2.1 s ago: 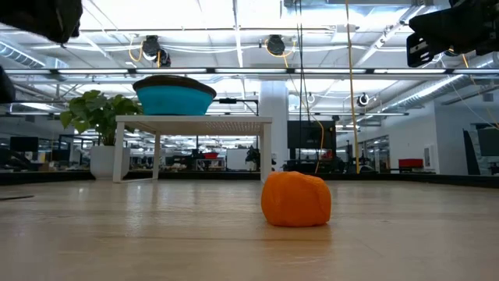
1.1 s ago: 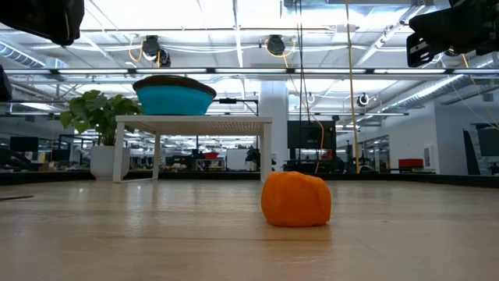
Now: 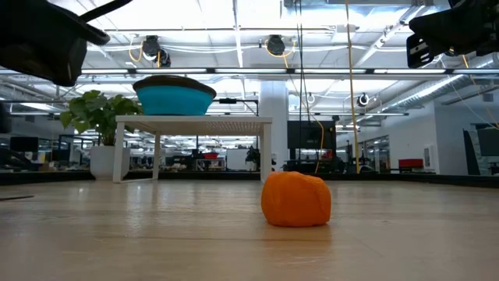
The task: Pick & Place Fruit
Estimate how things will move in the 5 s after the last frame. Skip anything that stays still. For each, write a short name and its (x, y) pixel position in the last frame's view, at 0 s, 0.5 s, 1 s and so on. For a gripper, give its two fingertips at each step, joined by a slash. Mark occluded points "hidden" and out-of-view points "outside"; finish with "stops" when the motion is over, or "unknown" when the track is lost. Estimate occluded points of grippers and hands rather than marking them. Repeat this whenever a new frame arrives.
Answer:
red-yellow toy fruit: hidden (111, 70) hidden hidden hidden hidden hidden (246, 23) (214, 45) (188, 64) hidden
robot's left gripper: outside (106, 97)/(101, 86) outside outside outside outside outside (252, 27)/(256, 20) (216, 46)/(220, 45) (183, 76)/(187, 76) (180, 84)/(183, 84)
robot's right gripper: (411, 25)/(411, 25) (410, 12)/(410, 12) outside (378, 7)/(378, 7) (377, 7)/(377, 7) (377, 7)/(377, 7) (377, 8)/(377, 8) (377, 8)/(377, 8) (377, 15)/(377, 15) stops

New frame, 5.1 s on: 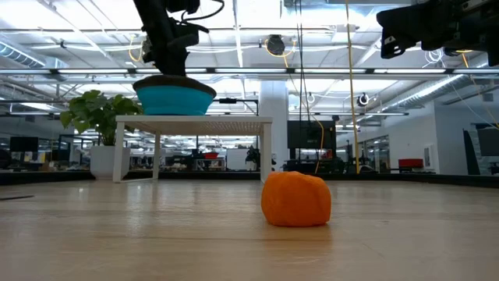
robot's left gripper: (181, 87)/(184, 86) (184, 88)/(188, 88) (184, 82)/(192, 79) (201, 43)/(205, 36) (218, 9)/(219, 9) (226, 15)/(226, 14) (195, 11)/(195, 10) outside (99, 6)/(97, 4) (82, 18)/(80, 16) (81, 21)/(79, 19)
robot's right gripper: (377, 17)/(377, 17) (377, 17)/(377, 17) (377, 17)/(377, 17) (377, 9)/(377, 9) (382, 4)/(382, 4) outside outside outside outside (298, 0)/(298, 0) (293, 17)/(286, 23)

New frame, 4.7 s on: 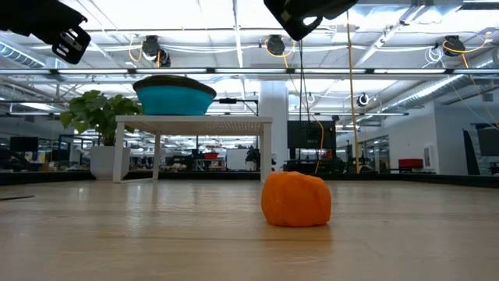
orange toy fruit: (296, 199) (296, 199) (296, 199) (296, 199) (296, 199) (296, 199) (296, 199) (296, 199) (271, 161) hidden hidden
robot's left gripper: (80, 19)/(80, 19) (81, 21)/(79, 19) (81, 22)/(78, 19) (81, 21)/(78, 19) (81, 21)/(78, 19) (81, 21)/(79, 18) (83, 21)/(80, 19) (83, 21)/(80, 19) (83, 21)/(80, 19) outside outside
robot's right gripper: (294, 12)/(294, 12) (297, 12)/(281, 28) (272, 44)/(239, 77) (302, 82)/(259, 110) (320, 127)/(269, 144) (316, 146)/(265, 158) (319, 193)/(264, 195) (316, 207)/(264, 203) (282, 172)/(256, 176) (220, 16)/(215, 34) outside

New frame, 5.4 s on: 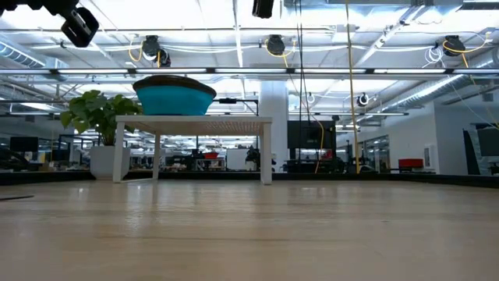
orange toy fruit: hidden hidden (229, 0) (233, 3) (237, 7) (237, 7) (236, 6) (236, 5) (221, 7) (205, 18) (196, 41)
robot's left gripper: outside outside outside outside outside (235, 13)/outside (239, 14)/outside (243, 6)/outside (232, 12)/(235, 4) (209, 16)/(213, 12) (201, 42)/(206, 41)
robot's right gripper: outside outside outside (230, 10)/(236, 5) (234, 16)/(237, 6) (233, 16)/(236, 5) (233, 15)/(236, 5) (232, 15)/(237, 5) (238, 38)/(247, 28) (249, 55)/(257, 55) (247, 62)/(247, 62)

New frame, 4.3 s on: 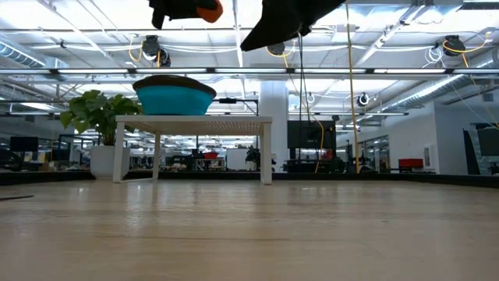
orange toy fruit: (209, 9) (199, 32) (190, 55) (179, 58) (171, 65) hidden hidden hidden hidden hidden hidden
robot's left gripper: (215, 12)/(218, 6) (205, 33)/(209, 31) (196, 58)/(199, 57) (181, 57)/(184, 58) (173, 66)/(175, 67) (175, 75)/(177, 76) (175, 80)/(178, 80) (175, 66)/(181, 66) (178, 10)/outside outside (111, 30)/outside
robot's right gripper: (244, 48)/(254, 46) (249, 60)/(252, 61) (245, 50)/(245, 50) (272, 22)/(272, 22) (333, 8)/(332, 8) outside outside outside outside (370, 2)/(370, 2) (387, 10)/(387, 10)

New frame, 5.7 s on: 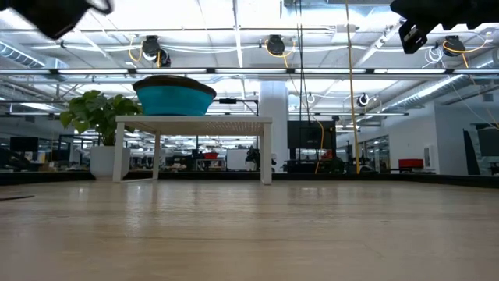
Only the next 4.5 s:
wooden knife: (8, 198) (8, 198) (8, 198) (8, 198) (10, 199) (12, 200) (12, 200) (12, 200) (16, 200) (38, 146)

